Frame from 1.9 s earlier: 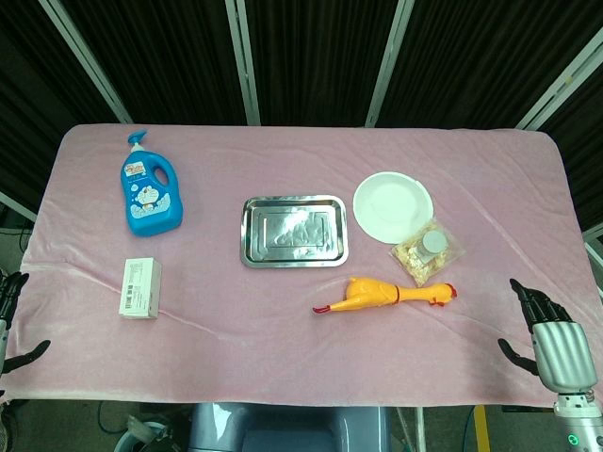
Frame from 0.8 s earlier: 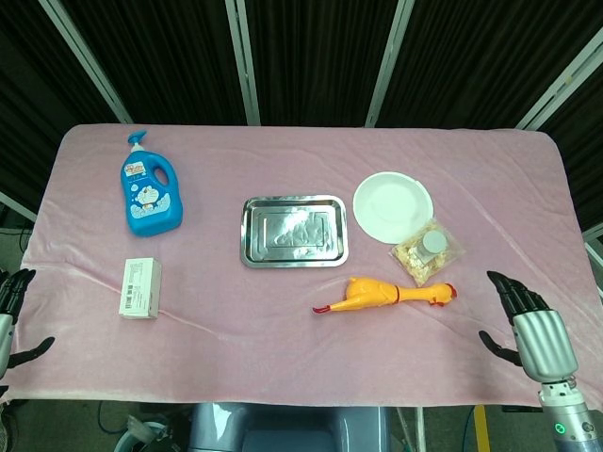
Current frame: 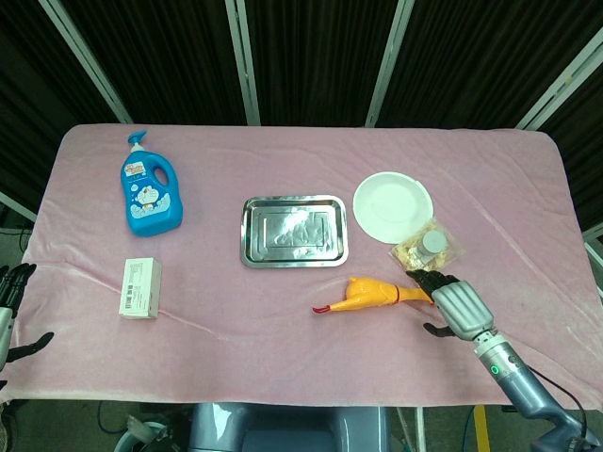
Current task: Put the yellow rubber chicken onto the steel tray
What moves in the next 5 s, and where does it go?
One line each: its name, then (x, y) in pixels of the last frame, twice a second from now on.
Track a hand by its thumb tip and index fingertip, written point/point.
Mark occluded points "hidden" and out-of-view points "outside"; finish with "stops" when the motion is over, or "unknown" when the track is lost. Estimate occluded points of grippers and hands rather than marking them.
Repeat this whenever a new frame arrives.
yellow rubber chicken: (384, 294) (384, 294) (384, 294) (381, 301) (379, 307) (367, 310) (341, 305) (317, 300) (310, 303) stops
left robot hand: (53, 333)/(36, 266) (53, 333)/(35, 266) (51, 336)/(33, 269) (50, 339)/(32, 272) (57, 339)/(42, 272) (97, 327)/(90, 260) (173, 321)/(182, 257) (241, 324)/(258, 262) (270, 323)/(285, 265) (269, 311)/(282, 269) (270, 311)/(285, 275)
right robot hand: (424, 325)/(406, 272) (416, 316)/(403, 280) (409, 315)/(397, 283) (402, 313)/(395, 292) (402, 316)/(397, 299) (391, 321)/(386, 303) (366, 317)/(361, 298) (343, 313)/(338, 293) (336, 315)/(332, 296) (334, 314)/(331, 295) (332, 316)/(328, 298)

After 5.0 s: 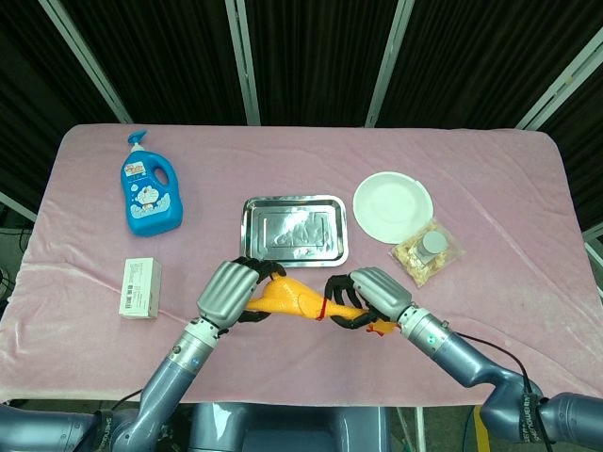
yellow rubber chicken: (305, 303) (307, 301) (304, 302) (299, 304) (297, 304) (298, 302) (297, 302) (297, 301) (303, 293) (322, 269) (304, 245)
left robot hand: (270, 311)/(285, 275) (273, 310)/(287, 269) (275, 315)/(287, 257) (277, 317)/(289, 265) (274, 315)/(287, 280) (278, 317)/(287, 255) (279, 315)/(286, 266) (277, 313)/(285, 273) (274, 315)/(280, 246) (240, 306)/(243, 231) (184, 300)/(176, 225)
right robot hand: (332, 316)/(328, 298) (332, 317)/(329, 297) (331, 315)/(327, 296) (326, 317)/(322, 298) (320, 323)/(318, 301) (324, 318)/(320, 297) (323, 317)/(319, 296) (323, 317)/(319, 296) (332, 310)/(328, 291) (350, 290)/(349, 271) (331, 264)/(330, 246)

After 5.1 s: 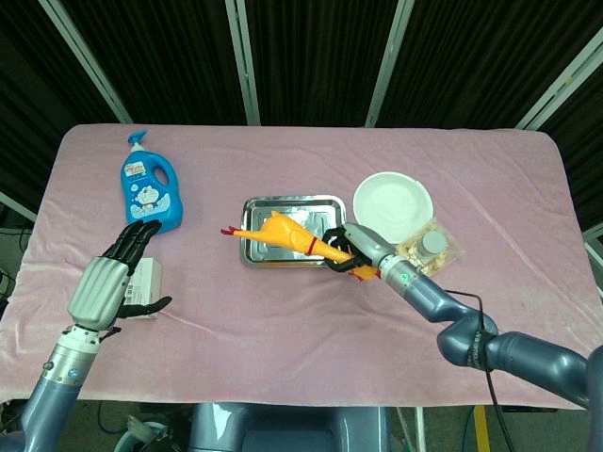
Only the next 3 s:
yellow rubber chicken: (298, 240) (288, 229) (293, 225) (295, 227) (299, 225) stops
left robot hand: (171, 299)/(161, 224) (153, 299)/(140, 227) (150, 299)/(136, 227) (149, 298)/(133, 225) (113, 293)/(93, 222) (79, 303)/(53, 233) (66, 319)/(37, 250)
right robot hand: (325, 259)/(324, 241) (313, 248)/(314, 231) (316, 244)/(316, 222) (318, 256)/(312, 202) (354, 240)/(349, 197) (439, 256)/(445, 205) (486, 283)/(504, 224)

